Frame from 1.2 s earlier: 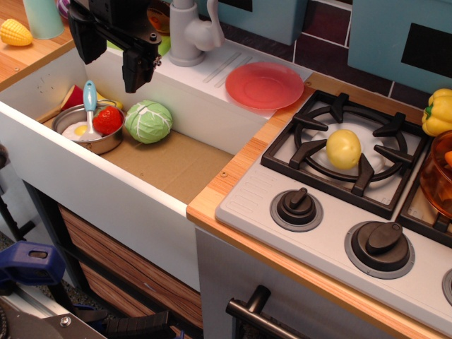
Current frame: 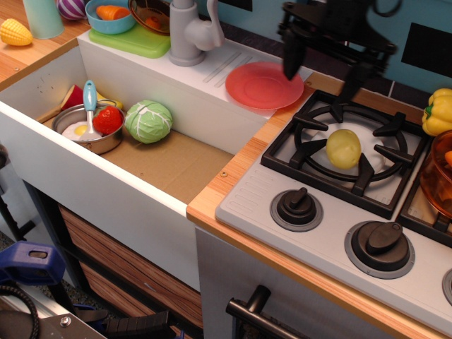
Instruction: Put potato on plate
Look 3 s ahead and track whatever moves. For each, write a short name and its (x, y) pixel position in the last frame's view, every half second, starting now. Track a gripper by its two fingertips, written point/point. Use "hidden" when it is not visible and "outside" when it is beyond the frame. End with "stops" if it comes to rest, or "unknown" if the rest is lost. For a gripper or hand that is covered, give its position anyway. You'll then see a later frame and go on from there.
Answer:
yellow potato: (343, 149) (343, 149) (342, 148) (330, 132) (313, 105) (283, 76) (257, 64)
black robot gripper: (290, 78)/(343, 102) (316, 108)/(373, 130) (312, 139)/(365, 156) (300, 132)/(348, 147) (292, 101)/(333, 117) (269, 71)/(300, 89) (244, 51)/(271, 75)

